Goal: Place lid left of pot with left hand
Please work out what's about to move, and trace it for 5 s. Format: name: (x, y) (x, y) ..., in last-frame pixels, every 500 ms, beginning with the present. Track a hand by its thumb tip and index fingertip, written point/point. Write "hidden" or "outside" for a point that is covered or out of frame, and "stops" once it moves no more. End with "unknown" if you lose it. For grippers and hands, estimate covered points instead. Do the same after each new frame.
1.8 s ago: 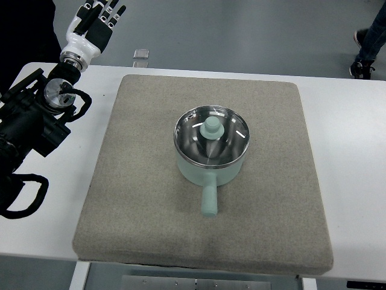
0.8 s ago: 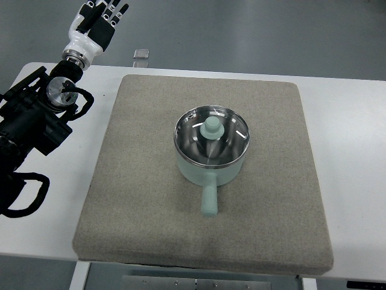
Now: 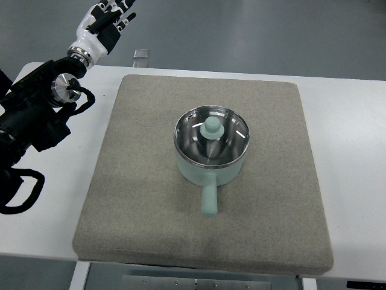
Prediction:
white and black robot left hand: (119, 12)/(113, 0) (169, 47)/(175, 13) (206, 82)/(228, 34) (202, 113)/(250, 75) (187, 122)/(244, 107) (185, 125)/(242, 113) (184, 130)/(241, 121) (180, 135)/(237, 127) (181, 134)/(237, 125) (187, 133)/(231, 127) (194, 132)/(224, 131)

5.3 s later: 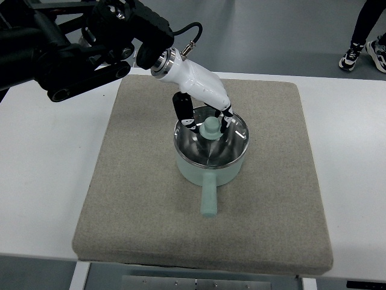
glass lid with mint green knob: (212, 137) (212, 137) (212, 136) (210, 134) (214, 131) (209, 117) (161, 90) (136, 108) (136, 123) (139, 126) (140, 129)
white and black robot left hand: (197, 132)/(222, 132) (201, 131)/(221, 131) (204, 129)/(221, 130) (203, 127)/(219, 127) (207, 123)/(224, 123) (202, 108)/(219, 107) (153, 83)/(169, 80) (129, 102)/(144, 98) (129, 118)/(143, 114) (131, 121)/(145, 117) (132, 125)/(146, 120)

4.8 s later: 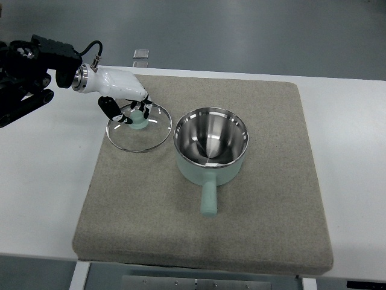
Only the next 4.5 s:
white and black robot left hand: (132, 123)/(145, 118) (133, 127)/(146, 122) (133, 131)/(146, 126) (127, 133)/(160, 117) (132, 113)/(164, 85) (145, 81)/(157, 41) (156, 48)/(148, 0) (145, 29)/(128, 6) (145, 25)/(129, 4) (138, 14)/(116, 2)

